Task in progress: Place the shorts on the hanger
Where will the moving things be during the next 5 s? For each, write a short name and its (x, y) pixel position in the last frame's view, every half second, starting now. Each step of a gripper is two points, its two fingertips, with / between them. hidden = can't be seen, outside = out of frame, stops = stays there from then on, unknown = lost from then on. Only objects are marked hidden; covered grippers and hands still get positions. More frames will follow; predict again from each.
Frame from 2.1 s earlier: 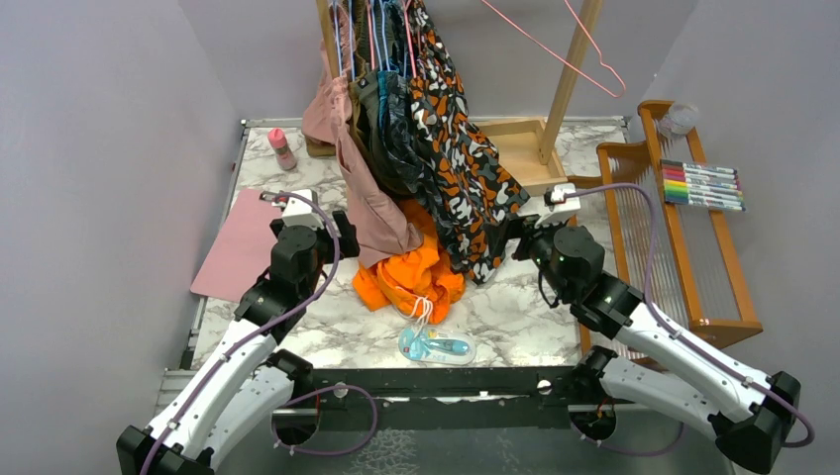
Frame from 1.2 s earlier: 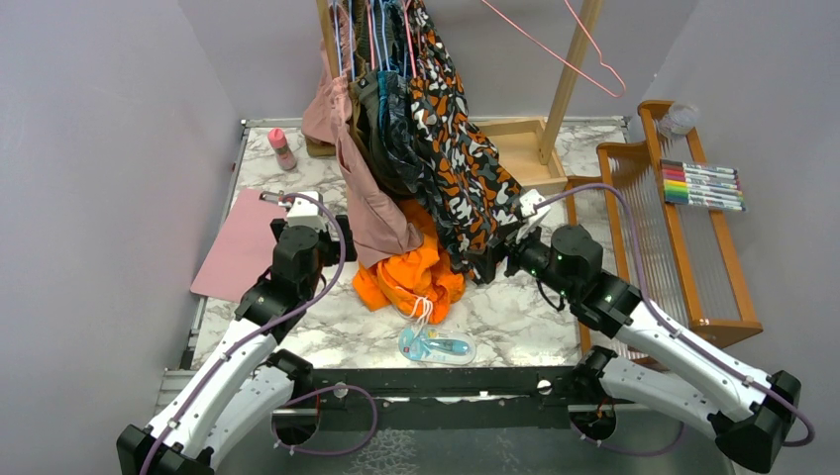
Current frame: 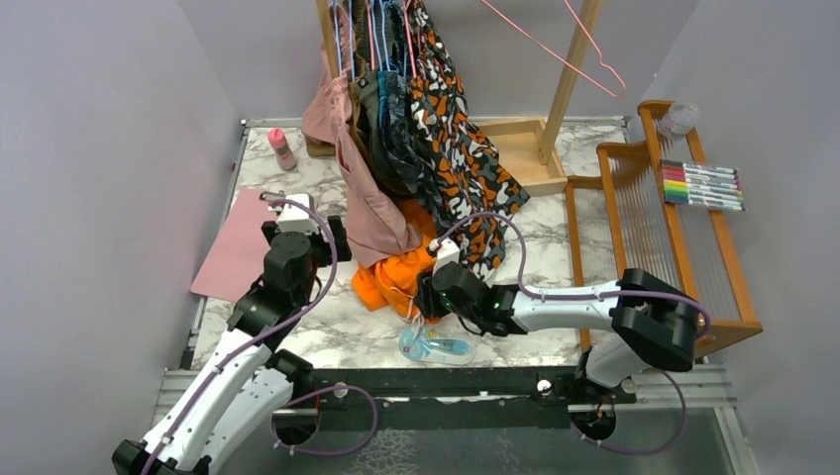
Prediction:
robot's left gripper: (300, 231)/(342, 228) (288, 231)/(331, 225) (283, 232)/(325, 224) (284, 232)/(326, 225) (296, 232)/(337, 224) (347, 240)/(379, 248) (392, 272)/(422, 291) (407, 272)/(441, 291) (421, 279)/(428, 283) (396, 214)/(396, 214) (372, 266)/(372, 266)
robot's right gripper: (415, 299)/(428, 293) (418, 290)/(418, 290) (411, 291)/(426, 277) (430, 291)/(452, 283) (456, 291)/(457, 291) (464, 279)/(464, 279) (465, 287)/(465, 287) (466, 293)/(466, 293) (462, 294)/(462, 294) (470, 233)/(470, 233) (478, 287)/(478, 287)

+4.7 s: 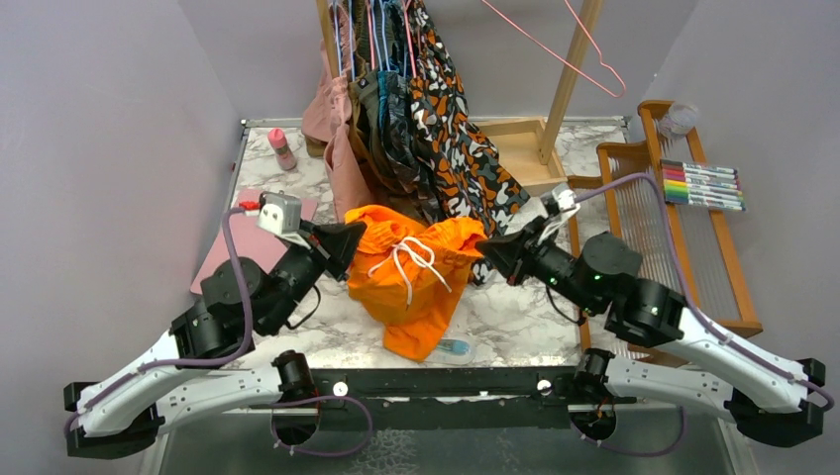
orange shorts: (412, 274) (411, 292) (409, 304) (409, 304) (409, 304) (409, 304) (412, 287) (419, 278) (428, 296) (436, 312) (431, 291)
robot's left gripper: (364, 220)/(364, 220) (373, 276)/(376, 277) (365, 269)/(398, 278) (394, 288)/(423, 302) (400, 309)/(400, 309) (398, 306)/(398, 306) (392, 287)/(392, 287) (343, 227)/(382, 242) (378, 259)/(415, 275) (425, 287)/(452, 303) (441, 294)/(461, 309)
robot's right gripper: (477, 241)/(477, 241) (478, 296)/(478, 296) (474, 316)/(474, 316) (474, 326)/(474, 326) (464, 331)/(484, 319) (458, 321)/(481, 308) (467, 288)/(467, 288) (496, 223)/(496, 223) (499, 282)/(499, 282) (492, 295)/(492, 295) (494, 295)/(494, 295)

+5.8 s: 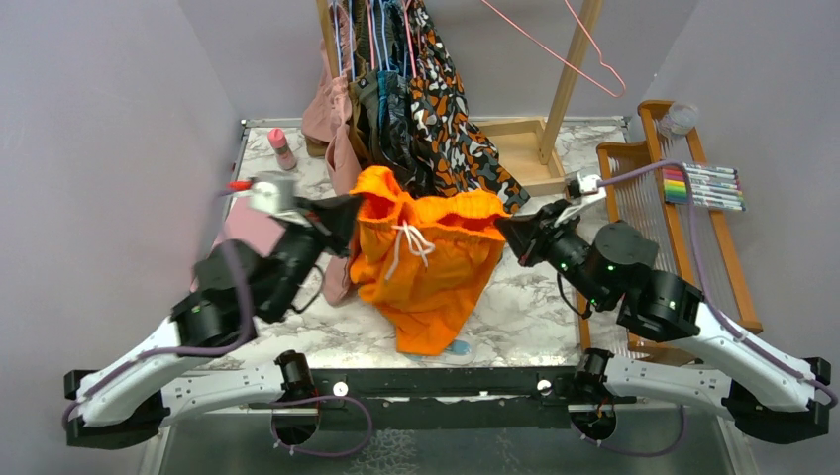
orange shorts: (425, 257) (419, 276) (418, 300) (420, 301) (422, 302) (424, 303) (423, 304) (422, 304) (416, 289) (401, 251) (401, 290)
robot's left gripper: (363, 194)/(363, 194) (365, 277)/(365, 277) (374, 284)/(377, 284) (371, 269)/(402, 283) (399, 272)/(421, 304) (400, 266)/(414, 304) (403, 275)/(413, 311) (410, 294)/(410, 295) (390, 210)/(390, 210) (320, 174)/(321, 174) (350, 238)/(350, 238)
robot's right gripper: (499, 217)/(499, 217) (493, 296)/(498, 295) (486, 308)/(492, 306) (489, 308)/(489, 308) (490, 309)/(490, 309) (490, 308)/(490, 308) (490, 309)/(490, 309) (489, 310)/(489, 310) (480, 271)/(480, 271) (468, 218)/(468, 218) (461, 249)/(461, 249)

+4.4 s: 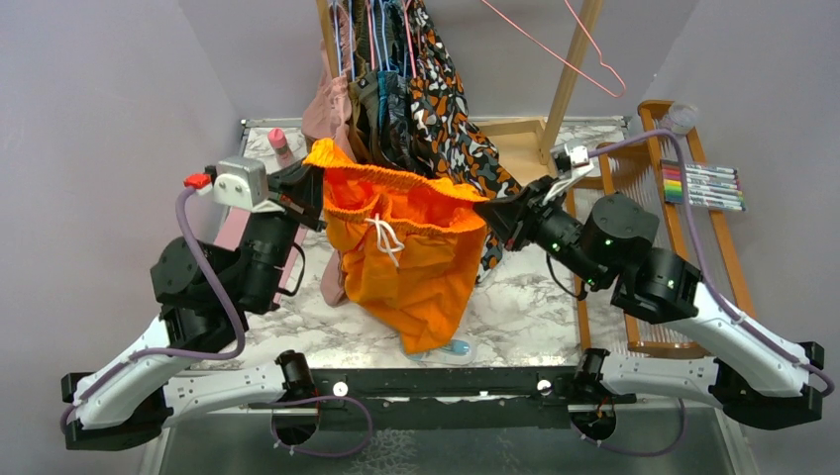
orange shorts: (402, 243) (400, 287) (403, 299) (409, 300) (409, 300) (408, 300) (409, 301) (412, 302) stops
robot's left gripper: (320, 152)/(320, 152) (343, 228)/(344, 228) (356, 260)/(356, 260) (362, 267)/(362, 267) (365, 269)/(365, 269) (366, 269)/(366, 269) (361, 272)/(376, 267) (368, 252)/(406, 266) (412, 256)/(431, 292) stops
robot's right gripper: (476, 201)/(476, 201) (464, 247)/(464, 247) (449, 267)/(449, 267) (447, 272)/(467, 275) (448, 283)/(467, 289) (444, 287)/(459, 296) (455, 291)/(455, 291) (472, 294)/(472, 294) (476, 293)/(476, 293) (480, 294)/(480, 294) (483, 294)/(483, 294)

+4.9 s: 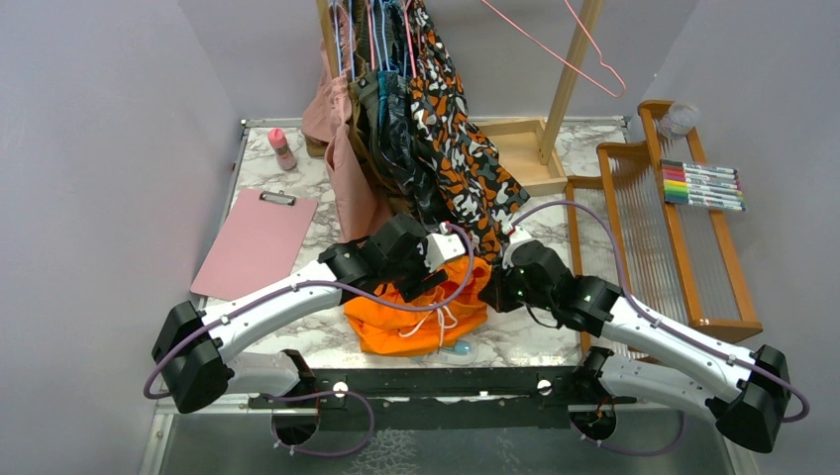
orange shorts: (416, 304) (420, 297) (430, 248) (432, 270) (434, 289) stops
robot's left gripper: (416, 261)/(427, 286) (415, 275)/(417, 278) (380, 159)/(380, 159) (362, 113)/(362, 113) (408, 233)/(408, 233) (407, 251)/(429, 259) (376, 269)/(413, 275) (384, 295)/(402, 297) (398, 288)/(398, 288) (398, 280)/(398, 280) (398, 280)/(398, 280)
robot's right gripper: (481, 294)/(481, 294) (486, 293)/(486, 293) (503, 219)/(503, 219) (504, 161)/(504, 161) (491, 273)/(491, 273) (481, 284)/(481, 284) (478, 282)/(478, 282) (477, 282)/(477, 282) (474, 291)/(480, 291) (475, 282)/(500, 276) (479, 279)/(500, 269)

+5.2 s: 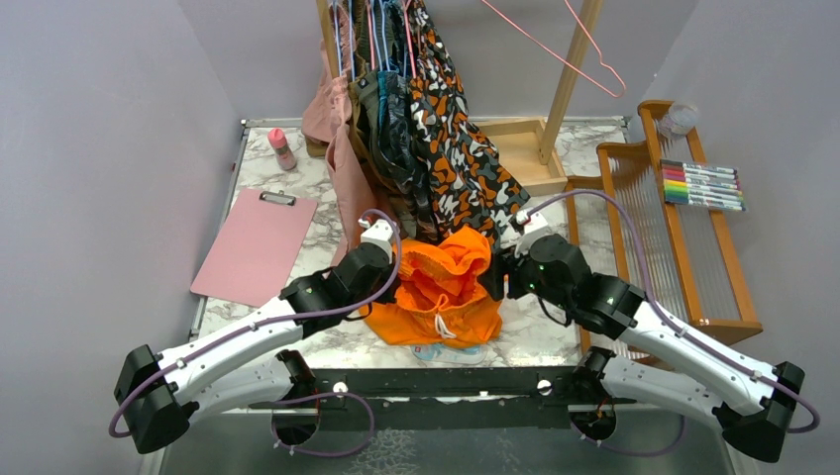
orange shorts: (433, 291) (433, 291) (432, 291) (431, 290) (431, 272) (433, 233) (435, 178) (433, 213) (445, 221) (407, 194) (455, 234)
robot's left gripper: (398, 279)/(398, 279) (398, 274)/(398, 274) (394, 267)/(394, 267) (392, 263)/(392, 263) (384, 240)/(384, 240) (346, 148)/(347, 148) (329, 94)/(330, 94) (317, 105)/(317, 105) (330, 133)/(330, 134) (331, 105)/(332, 105) (331, 147)/(332, 147)
robot's right gripper: (480, 276)/(501, 267) (475, 264)/(495, 253) (474, 256)/(486, 249) (472, 257)/(485, 249) (477, 226)/(477, 226) (528, 147)/(528, 147) (568, 87)/(568, 87) (562, 107)/(562, 107) (555, 119)/(555, 119) (552, 122)/(552, 122) (568, 147)/(568, 147)

